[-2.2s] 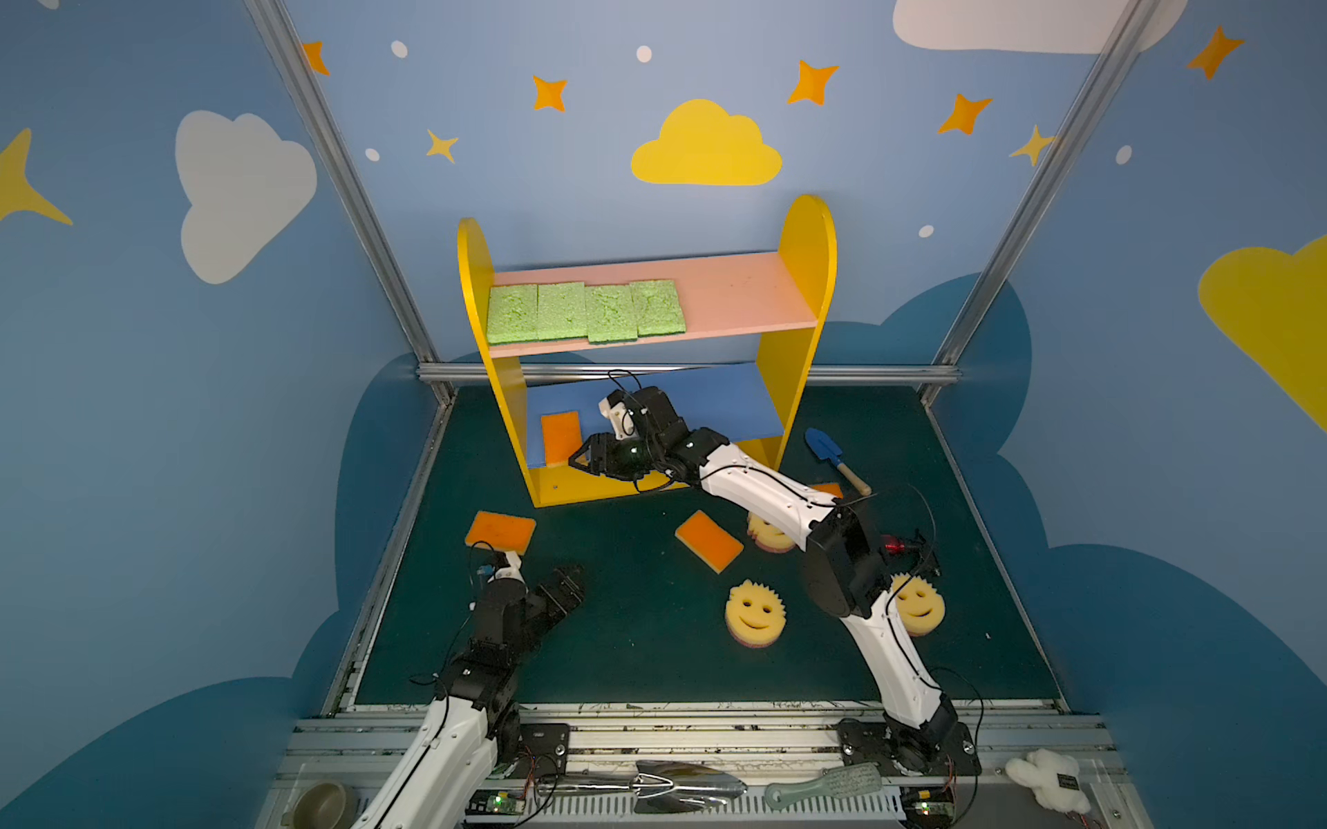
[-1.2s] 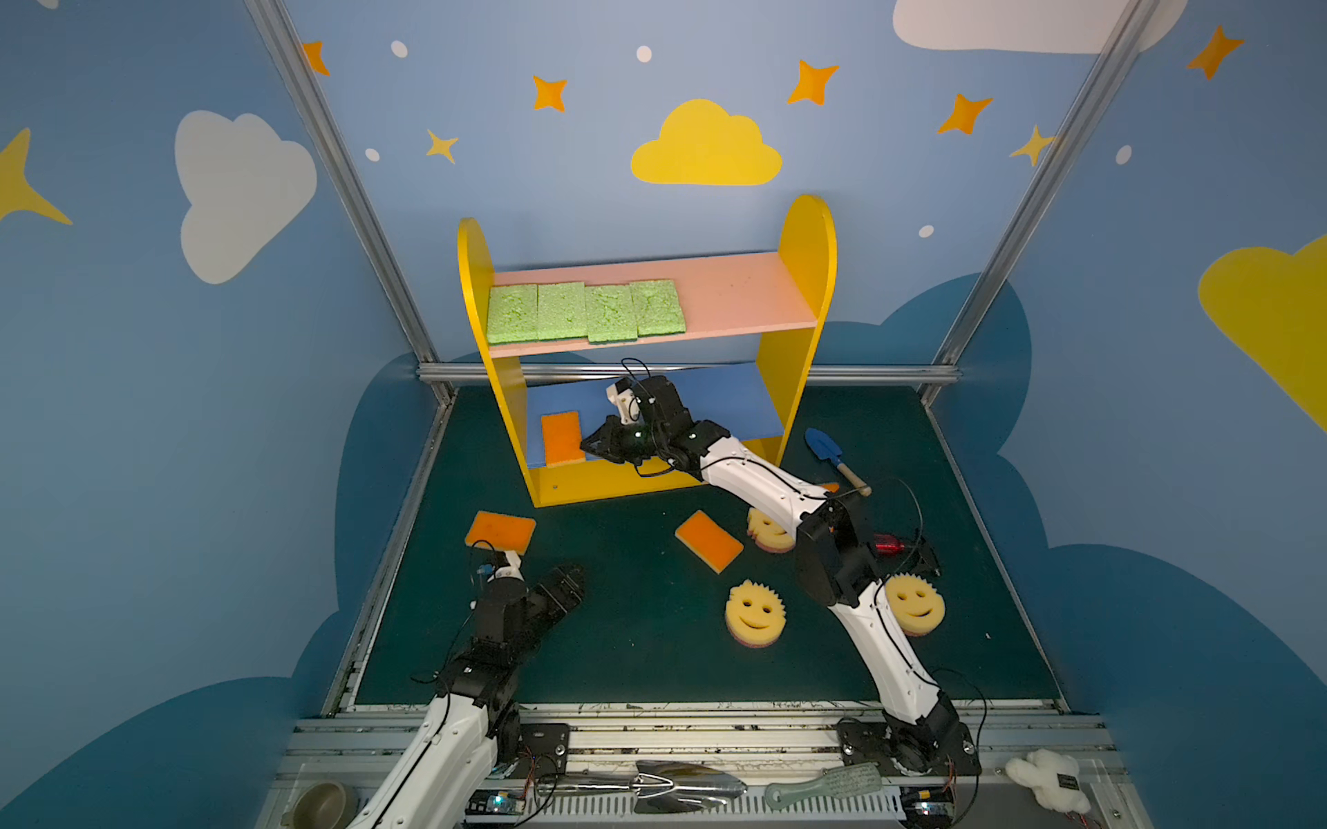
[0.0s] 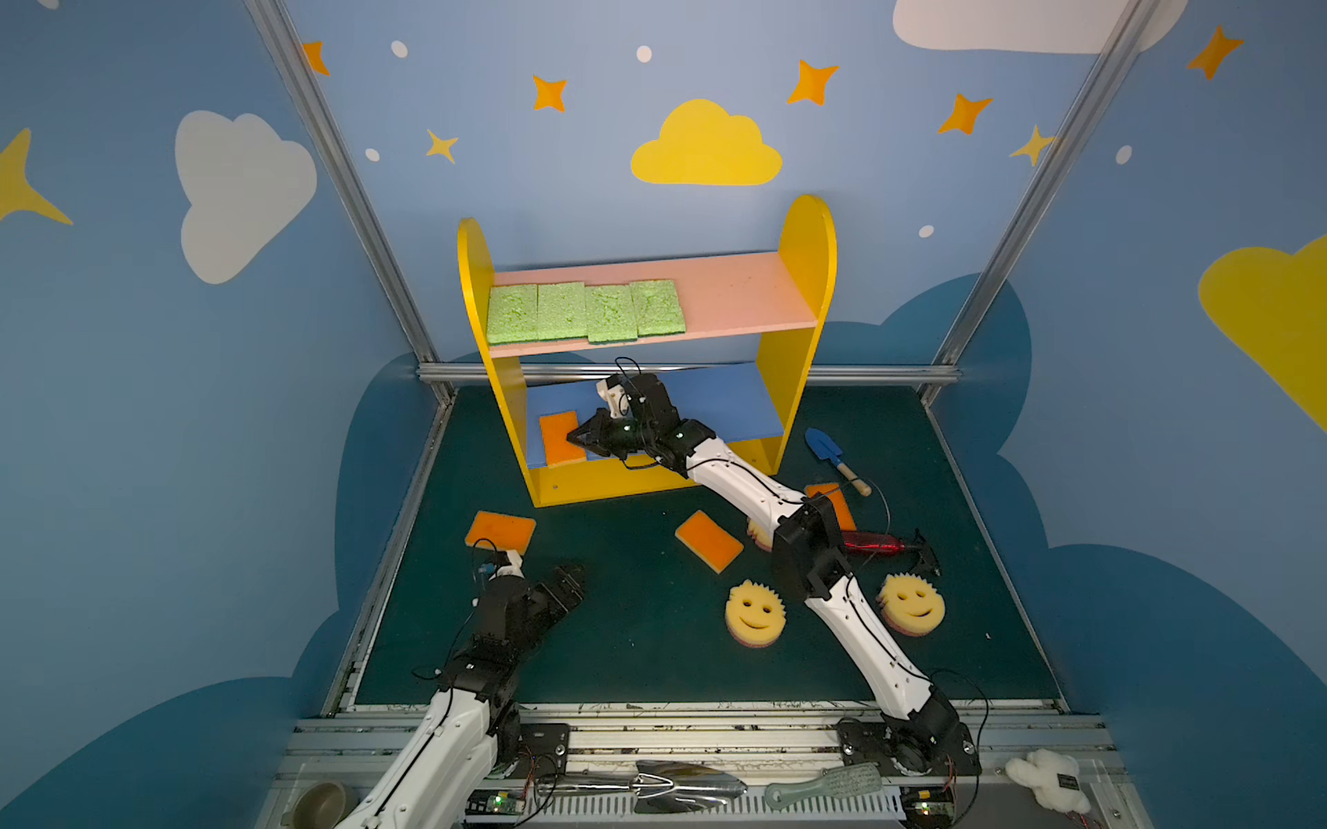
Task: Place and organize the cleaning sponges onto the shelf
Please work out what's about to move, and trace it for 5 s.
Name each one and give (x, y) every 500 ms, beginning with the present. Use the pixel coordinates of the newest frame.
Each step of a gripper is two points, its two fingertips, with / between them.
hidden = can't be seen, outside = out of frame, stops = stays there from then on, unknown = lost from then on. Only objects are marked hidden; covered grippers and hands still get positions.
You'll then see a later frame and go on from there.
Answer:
robot's right gripper: (566, 436)/(567, 437) (575, 435)/(579, 437) (586, 437)/(595, 442) (570, 434)/(578, 438) (562, 432)/(570, 437) (580, 432)/(590, 439) (579, 443)/(590, 449) (566, 442)/(574, 446) (562, 436)/(574, 442) stops

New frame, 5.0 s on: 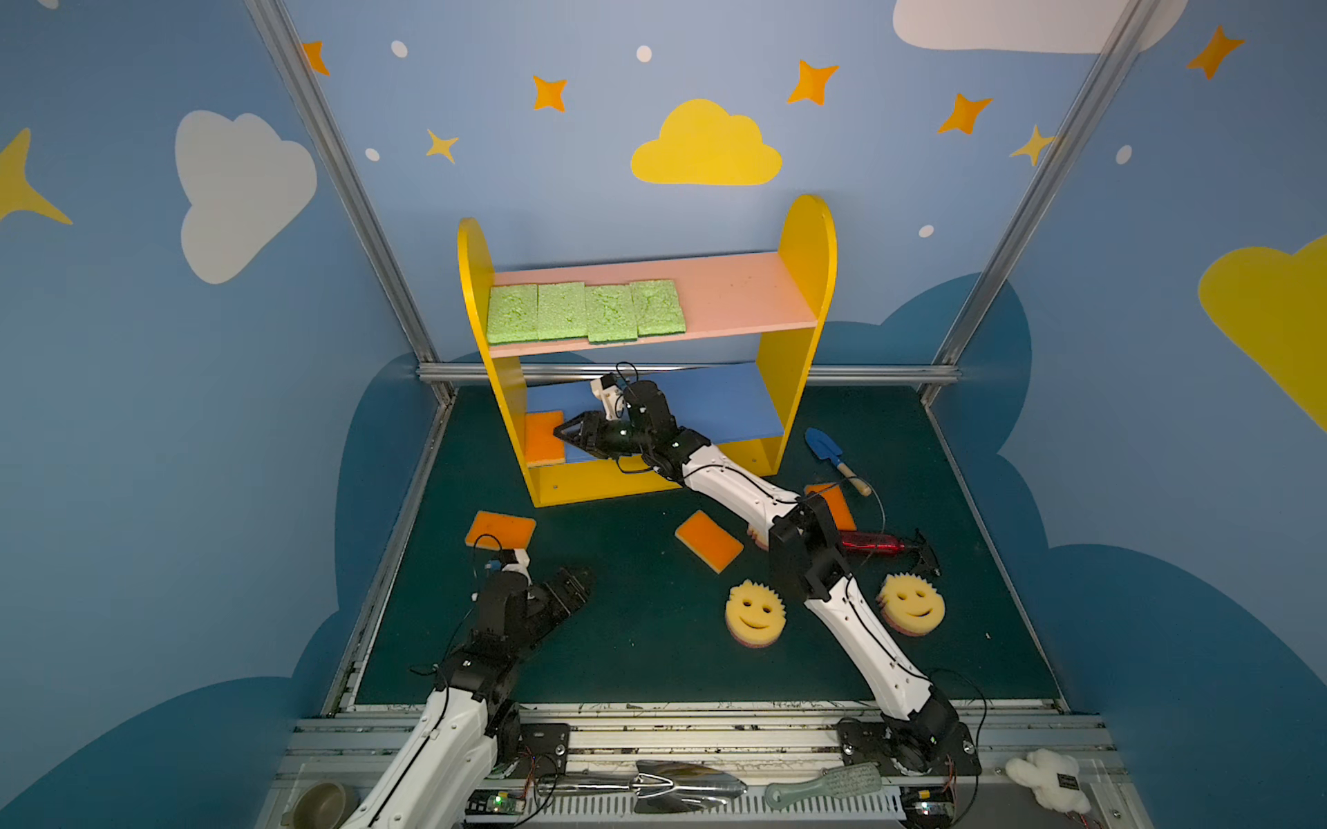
orange rectangular sponge: (709, 541) (709, 541) (711, 541) (722, 540) (718, 538) (695, 537) (677, 527) (669, 524) (666, 520) (654, 489) (627, 443)
robot's left gripper: (559, 599)/(591, 572) (603, 593)/(637, 576) (654, 565)/(689, 551) (700, 537)/(721, 528) (713, 530)/(714, 530) (680, 531)/(681, 531) (654, 519)/(655, 519) (652, 518)/(653, 518) (638, 528)/(661, 513) (592, 554)/(629, 533) (563, 580)/(601, 557)
robot's right gripper: (556, 429)/(568, 435) (595, 432)/(609, 436) (699, 461)/(711, 465) (781, 502)/(793, 511) (786, 512)/(797, 524) (738, 527)/(750, 536) (698, 539)/(709, 546) (688, 538)/(694, 543) (688, 540)/(689, 540) (680, 507)/(681, 507) (647, 454)/(648, 454)

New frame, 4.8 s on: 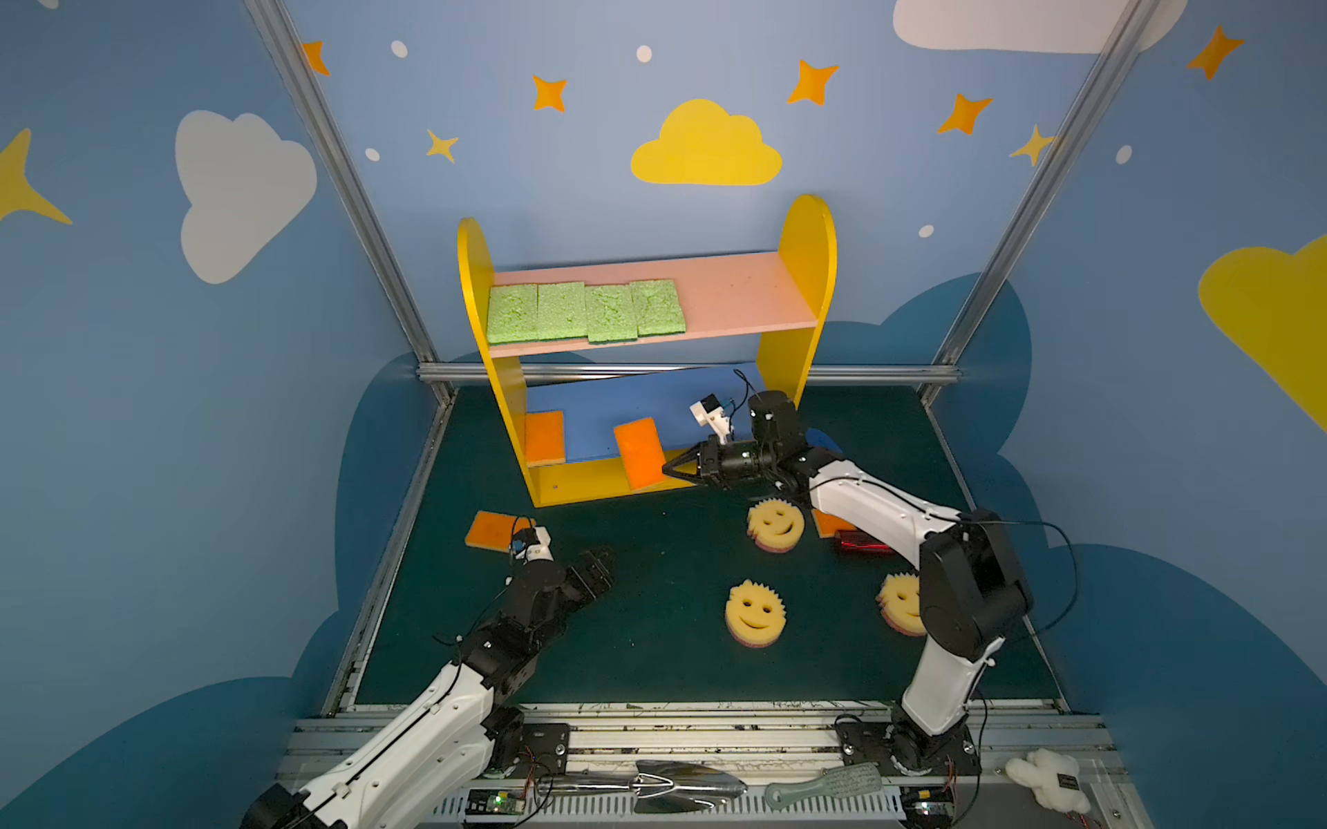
orange rectangular sponge: (641, 452) (608, 429) (587, 427) stops
robot's left gripper: (571, 574)/(609, 551) (554, 591)/(591, 566) (550, 593)/(587, 568) (549, 594)/(585, 568) (549, 592)/(585, 567) (547, 599)/(583, 572) (534, 595)/(568, 561) (506, 586)/(537, 547) (498, 578)/(515, 547) (490, 566)/(502, 538) (495, 544)/(497, 539)
robot's right gripper: (662, 469)/(663, 470) (627, 444)/(627, 445) (605, 439)/(605, 440) (598, 441)/(599, 442) (590, 435)/(600, 446) (599, 440)/(612, 452) (629, 451)/(642, 463) (668, 468)/(680, 480) (682, 465)/(692, 478) stops

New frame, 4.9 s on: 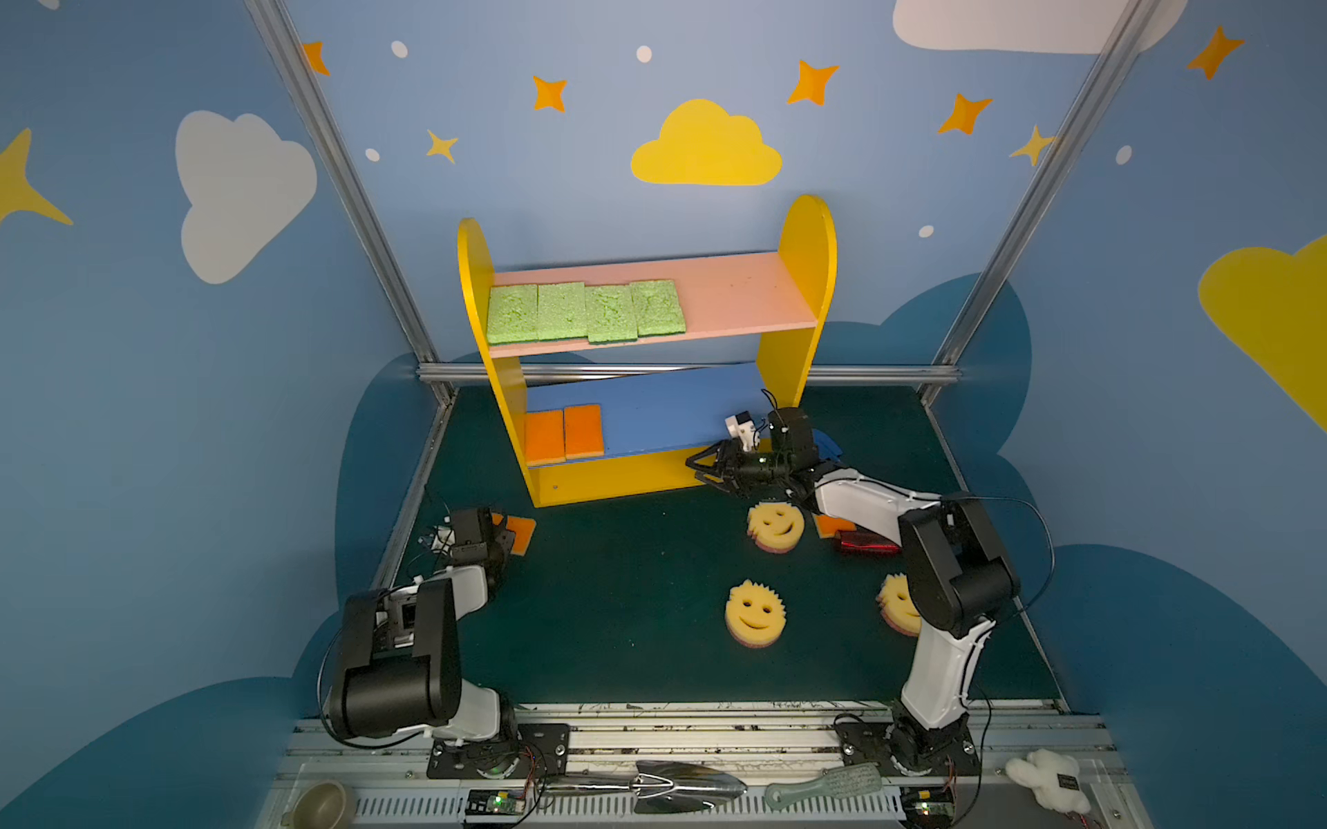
orange rectangular sponge: (500, 533) (508, 535) (538, 537) (579, 542) (636, 552) (672, 538) (685, 528) (688, 528) (691, 530) stops
robot's left gripper: (493, 549)/(497, 537) (501, 542)/(501, 542) (525, 536)/(525, 536) (570, 552)/(570, 551) (627, 561)/(627, 561) (662, 539)/(663, 538) (674, 527)/(674, 527) (676, 528)/(676, 528) (680, 530)/(681, 530) (681, 532)/(685, 529) (666, 533)/(693, 521)
robot's right gripper: (687, 462)/(695, 474) (689, 465)/(697, 477) (694, 477)/(703, 489) (691, 504)/(702, 516) (700, 539)/(711, 548) (703, 557)/(710, 562) (704, 561)/(710, 566) (709, 552)/(715, 559) (711, 553)/(714, 556) stops

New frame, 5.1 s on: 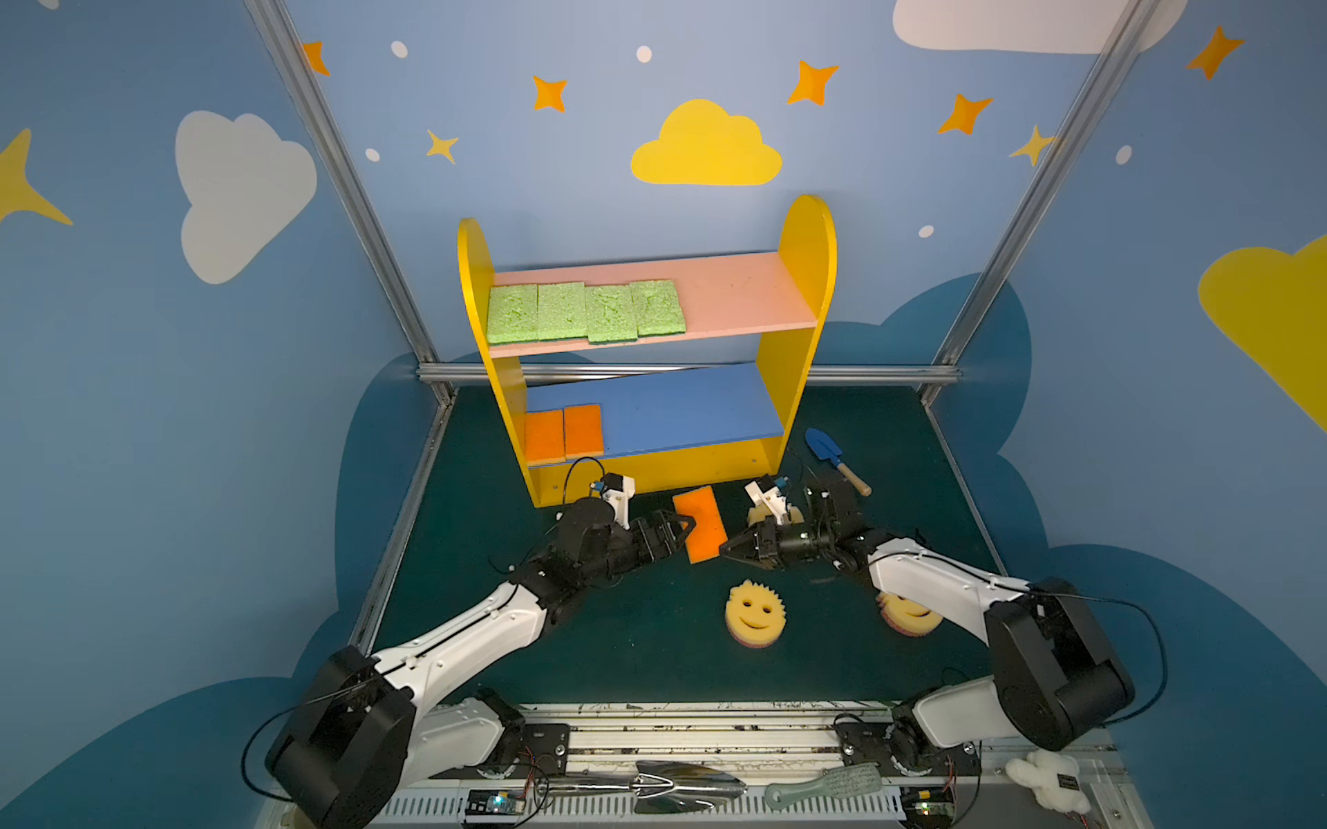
orange rectangular sponge: (701, 524) (705, 518) (686, 473) (656, 438) (633, 420) (624, 415) (620, 420) (620, 426) stops
robot's left gripper: (660, 536)/(692, 522) (612, 562)/(648, 546) (582, 572)/(615, 553) (571, 581)/(605, 561) (570, 583)/(605, 564) (569, 582)/(604, 563) (569, 583)/(604, 563) (570, 582)/(604, 563) (574, 583)/(609, 564) (607, 576)/(642, 564) (657, 554)/(695, 546)
robot's right gripper: (721, 550)/(722, 550) (724, 541)/(724, 542) (705, 501)/(705, 501) (670, 461)/(670, 461) (644, 437)/(644, 437) (636, 438)/(636, 438) (628, 440)/(630, 443) (625, 436)/(635, 448) (649, 445)/(664, 457) (716, 458)/(730, 470) (810, 486)/(830, 508)

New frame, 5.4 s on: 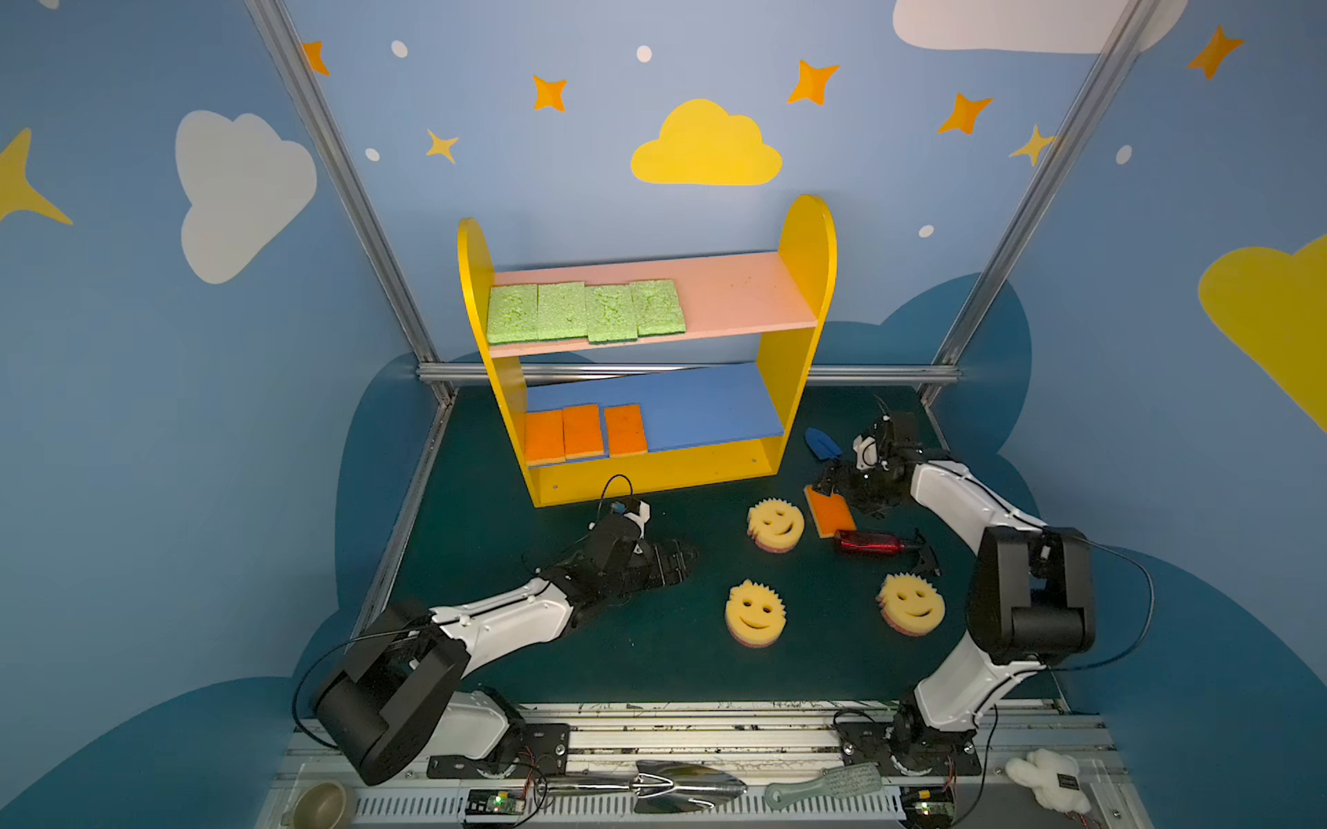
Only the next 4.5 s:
orange rectangular sponge: (829, 510) (829, 510) (829, 510) (800, 516) (751, 525) (702, 535) (678, 544) (672, 551) stops
robot's left gripper: (657, 562)/(696, 554) (642, 571)/(682, 562) (628, 575)/(667, 563) (626, 571)/(664, 559) (621, 560)/(657, 548) (619, 555)/(654, 541) (620, 546)/(648, 534) (625, 543)/(647, 532) stops
robot's right gripper: (814, 488)/(849, 504) (817, 506)/(856, 513) (809, 513)/(847, 516) (815, 512)/(844, 514) (776, 494)/(804, 492) (693, 539)/(716, 534) (666, 561)/(687, 554) (660, 562)/(681, 555) stops

